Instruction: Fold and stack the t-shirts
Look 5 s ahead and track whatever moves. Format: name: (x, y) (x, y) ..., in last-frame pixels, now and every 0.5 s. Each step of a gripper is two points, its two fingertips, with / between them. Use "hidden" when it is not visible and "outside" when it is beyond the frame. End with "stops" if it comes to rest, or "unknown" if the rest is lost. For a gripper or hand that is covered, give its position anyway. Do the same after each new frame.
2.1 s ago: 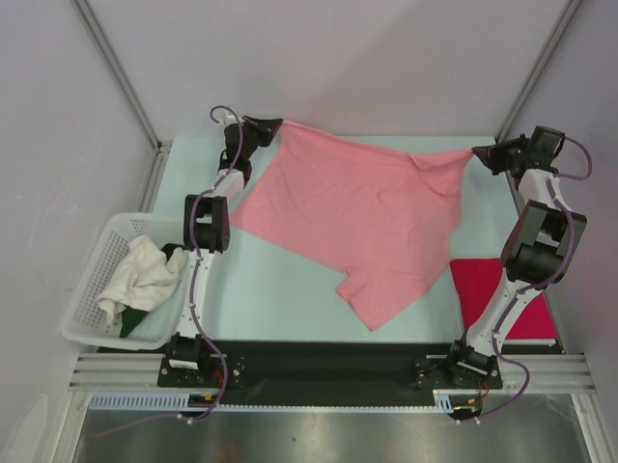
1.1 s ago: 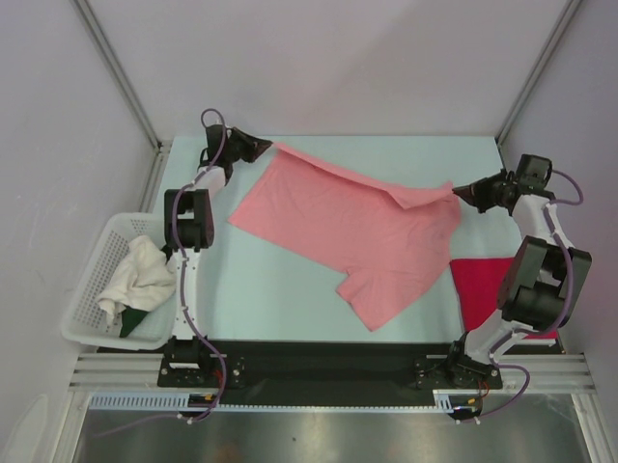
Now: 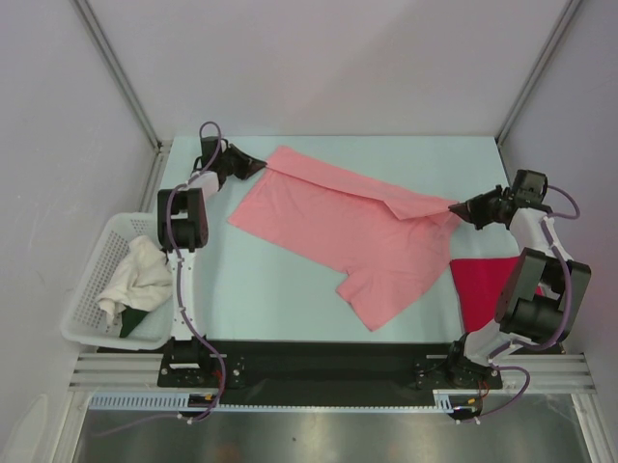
robot's left gripper: (265, 164)/(265, 164) (266, 169)/(266, 169) (264, 170)/(264, 170) (256, 168)/(262, 161) (294, 146)/(297, 141) (293, 158)/(295, 152) (287, 158)/(291, 151) (291, 193)/(299, 189) (282, 252)/(291, 250) (284, 253)/(293, 251) (287, 248)/(295, 246)
robot's right gripper: (451, 208)/(451, 208) (450, 215)/(450, 215) (443, 234)/(443, 234) (436, 230)/(444, 248) (452, 196)/(462, 210) (456, 205)/(456, 206) (467, 200)/(478, 211) (418, 207)/(433, 213) (392, 244)/(396, 245) (401, 229)/(406, 230) (410, 193)/(423, 197)

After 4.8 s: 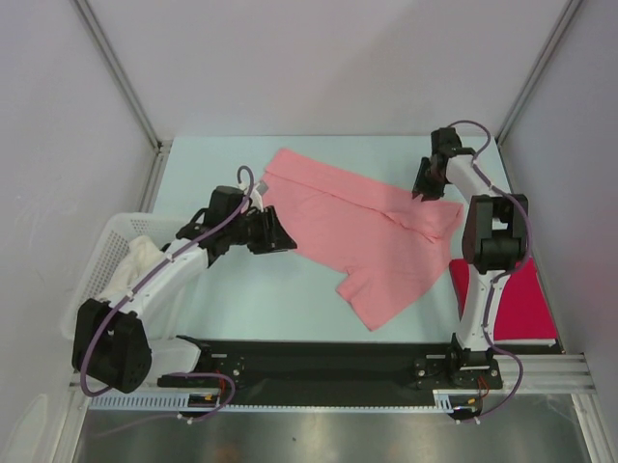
robot's left gripper: (287, 247)/(295, 245) (290, 247)/(297, 245) (291, 250)/(299, 248) (290, 248)/(298, 246) (290, 250)/(298, 248) (300, 242)/(309, 239) (363, 198)/(372, 197) (386, 186)/(398, 186) (388, 192)/(399, 190) (391, 199)/(400, 196) (393, 201)/(400, 199)
robot's right gripper: (414, 198)/(421, 200) (399, 218)/(407, 220) (397, 228)/(403, 230) (406, 193)/(415, 197) (409, 202)/(425, 204) (445, 222)/(456, 230) (436, 234)/(443, 243) (439, 229)/(445, 238) (436, 229)/(441, 239) stops

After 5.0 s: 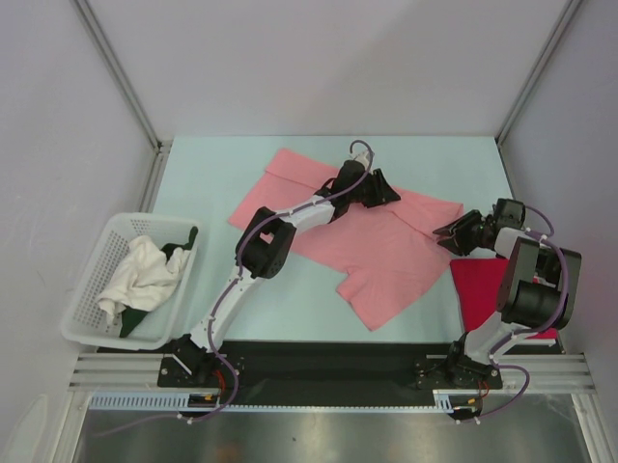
robot's left gripper: (393, 201)/(400, 199) (394, 204)/(398, 202) (396, 203)/(397, 203) (394, 203)/(394, 203) (390, 201)/(390, 201) (390, 202)/(390, 202) (390, 204)/(390, 204) (376, 199)/(380, 198) (340, 201)/(343, 200) (277, 213)/(287, 210) (234, 230)/(246, 222)
robot's right gripper: (435, 232)/(439, 241) (436, 232)/(440, 241) (437, 230)/(440, 235) (434, 229)/(434, 229) (436, 227)/(436, 227) (434, 229)/(434, 229) (433, 238)/(433, 238) (440, 226)/(450, 238) (405, 196)/(409, 201) (386, 203)/(389, 208) (380, 214)/(400, 222)

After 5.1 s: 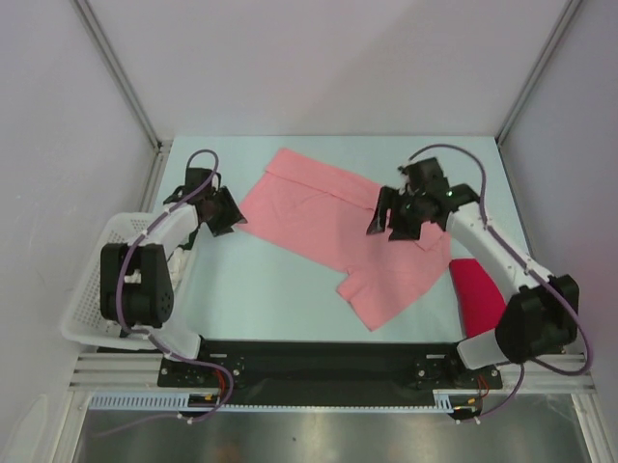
pink t-shirt: (356, 227) (356, 227) (356, 227) (356, 227) (356, 227) (356, 227) (356, 227) (357, 226) (357, 226) (359, 210) (358, 208)
robot's left gripper: (233, 230)/(245, 221) (226, 227)/(236, 220) (227, 223)/(234, 219) (234, 220)/(234, 220) (238, 222)/(238, 222) (239, 222)/(239, 222) (239, 222)/(239, 222) (240, 223)/(240, 223) (240, 212)/(240, 212) (247, 172)/(247, 172) (255, 165)/(255, 165)
robot's right gripper: (370, 231)/(391, 237) (376, 282)/(398, 286) (379, 284)/(401, 289) (380, 319)/(398, 321) (377, 317)/(388, 319) (389, 315)/(399, 321) (387, 310)/(395, 318) (388, 314)/(388, 314) (405, 298)/(405, 298) (430, 248)/(430, 248) (434, 227)/(434, 227)

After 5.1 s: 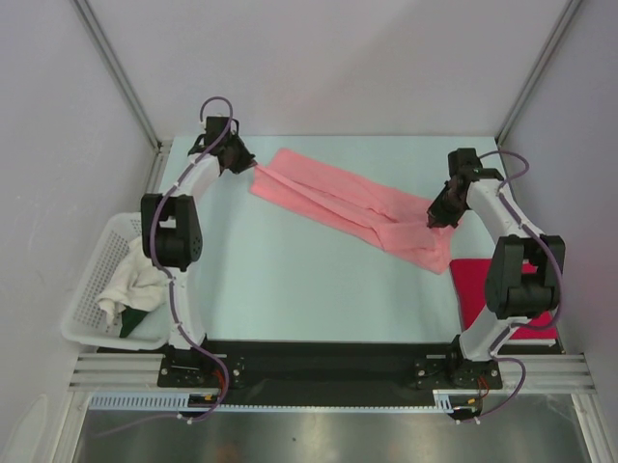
robot's left gripper: (255, 163)/(255, 163) (257, 165)/(257, 165) (259, 165)/(259, 165) (254, 163)/(261, 158) (276, 185)/(283, 181) (291, 199)/(295, 196) (289, 200)/(294, 198) (283, 197)/(288, 193) (279, 199)/(284, 196) (275, 199)/(281, 195) (257, 196)/(268, 189)
robot's right gripper: (431, 226)/(431, 226) (438, 217)/(438, 217) (436, 222)/(436, 222) (439, 214)/(443, 218) (407, 200)/(416, 204) (369, 228)/(369, 228) (377, 216)/(377, 216) (378, 214)/(378, 214) (419, 214)/(419, 214) (407, 221)/(407, 221) (396, 227)/(398, 229)

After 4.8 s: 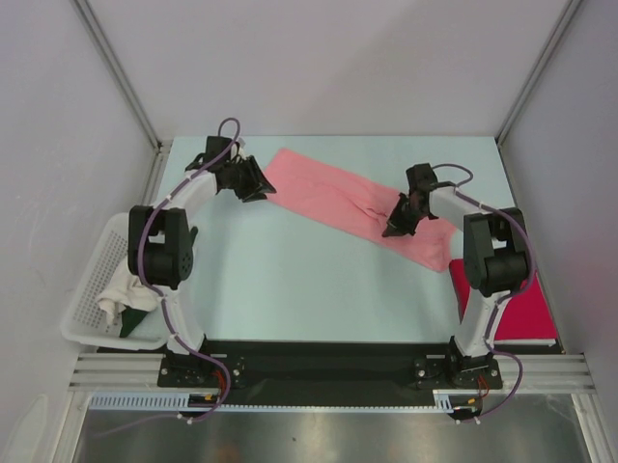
pink t-shirt: (358, 207) (358, 207) (358, 207) (358, 207) (356, 209) (352, 213) (354, 221) (358, 231) stops
robot's left gripper: (266, 196)/(274, 191) (249, 197)/(262, 188) (249, 195)/(260, 187) (254, 192)/(257, 190) (255, 200)/(255, 200) (248, 225)/(248, 225) (280, 280)/(280, 280) (330, 318)/(330, 318) (337, 310)/(350, 312) (279, 260)/(296, 256) (275, 275)/(289, 272)
robot's right gripper: (386, 234)/(386, 234) (432, 208)/(442, 221) (451, 210)/(464, 221) (450, 214)/(464, 224) (450, 215)/(462, 224) (447, 208)/(447, 208) (413, 166)/(413, 166) (396, 149)/(403, 153) (411, 137)/(425, 148) (446, 180)/(456, 194) (436, 192)/(442, 203)

